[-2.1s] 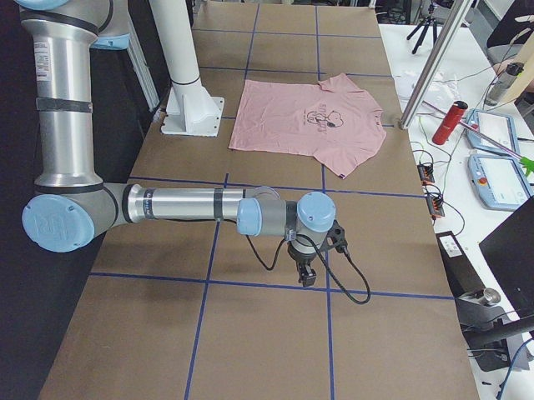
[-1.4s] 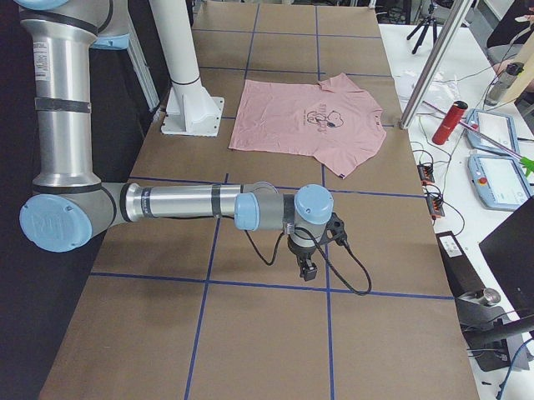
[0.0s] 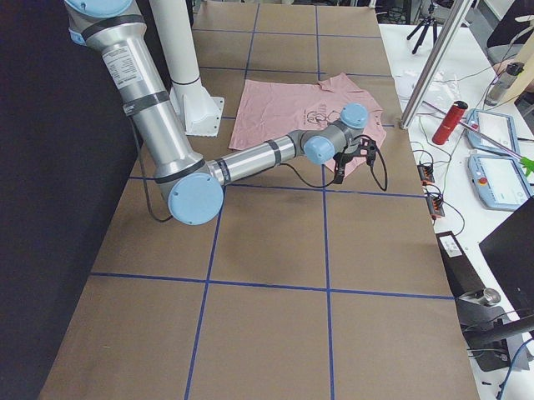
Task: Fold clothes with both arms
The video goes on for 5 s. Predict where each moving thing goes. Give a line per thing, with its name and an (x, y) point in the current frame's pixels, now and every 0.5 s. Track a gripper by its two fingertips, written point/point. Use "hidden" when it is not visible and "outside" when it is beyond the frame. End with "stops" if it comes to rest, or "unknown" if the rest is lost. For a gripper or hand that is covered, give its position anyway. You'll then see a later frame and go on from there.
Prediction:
robot's left gripper: outside outside outside outside outside outside outside outside outside outside (317, 15)/(316, 18)
robot's right gripper: (337, 163)/(336, 183) (349, 162)/(345, 176) (348, 166)/(345, 178) (346, 172)/(343, 181) (344, 175)/(343, 178) (347, 162)/(347, 162) (340, 147)/(340, 147) (345, 144)/(345, 144) (352, 143)/(352, 144) (354, 132)/(352, 141) (341, 120)/(338, 137)

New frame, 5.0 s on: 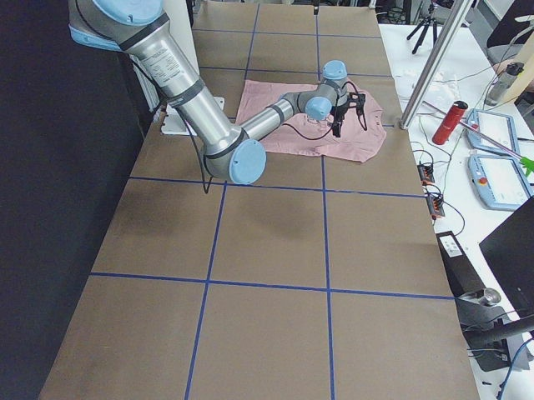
robot's left gripper: (316, 14)/(315, 17) (331, 35)/(333, 40) (338, 64)/(339, 70) (340, 73)/(340, 78) (341, 75)/(341, 79) (344, 76)/(344, 76) (346, 84)/(346, 84) (353, 91)/(353, 92) (349, 91)/(350, 94) (331, 78)/(331, 82) (313, 70)/(313, 72)
robot's right gripper: (342, 120)/(338, 137) (330, 126)/(325, 144) (320, 130)/(315, 149) (319, 130)/(315, 149) (320, 131)/(315, 150) (320, 131)/(315, 150) (319, 133)/(315, 152) (320, 137)/(315, 156) (323, 136)/(318, 155) (313, 120)/(307, 139) (274, 119)/(267, 135)

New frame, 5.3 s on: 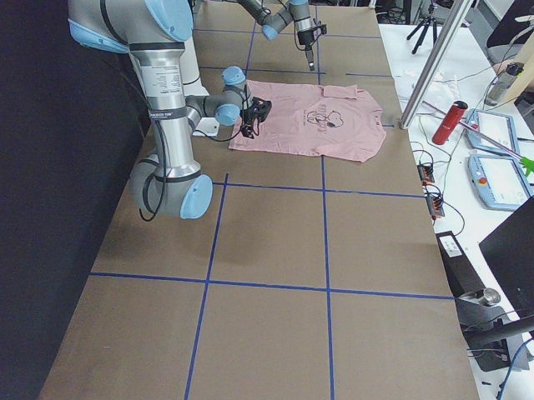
robot's left gripper: (312, 70)/(312, 72) (312, 70)/(312, 73) (312, 70)/(312, 73) (312, 70)/(312, 73) (312, 70)/(312, 73) (312, 70)/(312, 73) (294, 71)/(297, 73) (261, 76)/(266, 80) (245, 82)/(250, 87) (241, 83)/(245, 88) (241, 84)/(244, 88)
robot's right gripper: (260, 123)/(252, 138) (247, 133)/(237, 145) (241, 138)/(233, 147) (239, 141)/(230, 149) (238, 142)/(230, 150) (232, 145)/(232, 146) (229, 142)/(229, 143) stops

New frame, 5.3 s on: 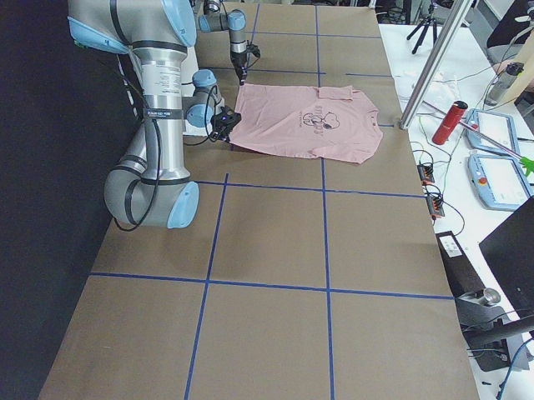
pink Snoopy T-shirt: (305, 123) (298, 122) (302, 122) (312, 123) (321, 124) (325, 123) stops
robot's left gripper: (242, 86)/(242, 86) (235, 81)/(235, 82) (233, 67)/(233, 67) (272, 66)/(272, 66) (314, 68)/(314, 68) (334, 80)/(335, 80) (338, 85)/(339, 85) (339, 85)/(340, 85) (329, 78)/(333, 79) (324, 74)/(329, 74) (324, 73)/(330, 73)
robot's right gripper: (228, 142)/(228, 142) (225, 141)/(225, 141) (231, 133)/(230, 133) (276, 124)/(276, 125) (321, 136)/(321, 136) (350, 150)/(350, 150) (355, 156)/(355, 157) (358, 149)/(354, 156) (342, 131)/(334, 147) (315, 134)/(305, 149) (304, 144)/(295, 155)

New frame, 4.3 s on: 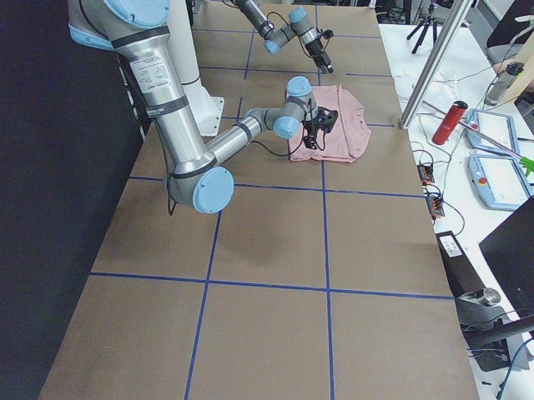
pink Snoopy T-shirt: (327, 123) (327, 123) (327, 123) (327, 123) (327, 123) (327, 123) (307, 129) (280, 136) (254, 144) stops
robot's left gripper: (326, 75)/(331, 75) (324, 74)/(329, 73) (325, 73)/(330, 73) (325, 74)/(331, 73) (325, 73)/(330, 72) (325, 71)/(330, 69) (325, 71)/(330, 69) (322, 70)/(327, 67) (314, 69)/(320, 65) (285, 80)/(293, 82) (262, 91)/(269, 96)
robot's right gripper: (325, 132)/(316, 148) (307, 141)/(299, 152) (302, 148)/(293, 158) (299, 151)/(290, 161) (297, 154)/(290, 162) (293, 157)/(293, 157) (287, 153)/(286, 153) (230, 136)/(230, 136) (201, 132)/(197, 136) (241, 107)/(228, 123) (273, 108)/(263, 126)

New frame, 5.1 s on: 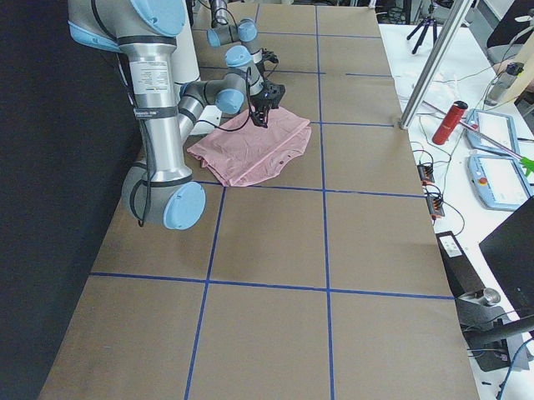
pink Snoopy T-shirt: (253, 144) (253, 144) (253, 144) (257, 141) (266, 136) (283, 128) (300, 120) stops
robot's left gripper: (260, 93)/(267, 98) (260, 98)/(264, 102) (262, 100)/(263, 101) (267, 98)/(267, 98) (292, 88)/(292, 88) (338, 88)/(338, 88) (343, 80)/(347, 82) (333, 72)/(337, 74) stops
robot's right gripper: (276, 109)/(267, 127) (281, 111)/(271, 128) (281, 111)/(272, 128) (281, 111)/(272, 128) (281, 114)/(271, 131) (281, 114)/(271, 130) (282, 109)/(273, 125) (267, 114)/(257, 127) (261, 124)/(252, 134) (257, 127)/(249, 135) (255, 128)/(248, 136)

